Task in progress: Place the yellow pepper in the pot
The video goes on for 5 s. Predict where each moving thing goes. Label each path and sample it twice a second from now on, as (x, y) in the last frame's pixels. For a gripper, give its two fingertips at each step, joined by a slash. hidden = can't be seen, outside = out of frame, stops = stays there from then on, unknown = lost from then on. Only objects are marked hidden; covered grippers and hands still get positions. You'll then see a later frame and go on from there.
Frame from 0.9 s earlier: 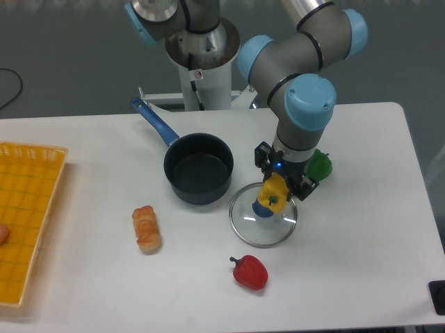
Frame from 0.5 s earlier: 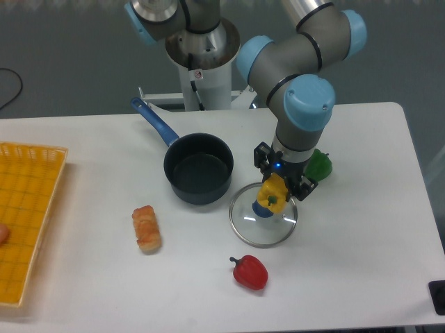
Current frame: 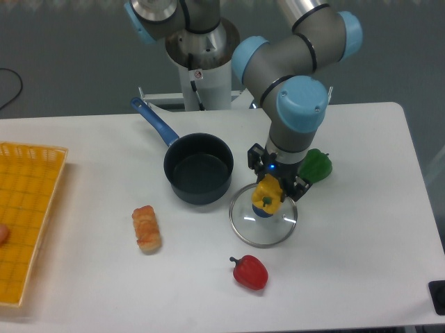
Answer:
yellow pepper: (268, 194) (242, 190) (213, 185) (199, 173) (194, 162) (192, 161) (191, 162) (190, 162) (189, 162) (189, 164) (193, 175)
gripper: (283, 197)/(263, 183) (261, 199)/(240, 185) (227, 187)/(208, 173) (207, 177)/(190, 162) (203, 165)/(187, 151) (199, 164)/(183, 149) (198, 170)/(183, 155) (195, 170)/(180, 155) (194, 170)/(179, 153) (195, 171)/(179, 153) (197, 175)/(175, 152)

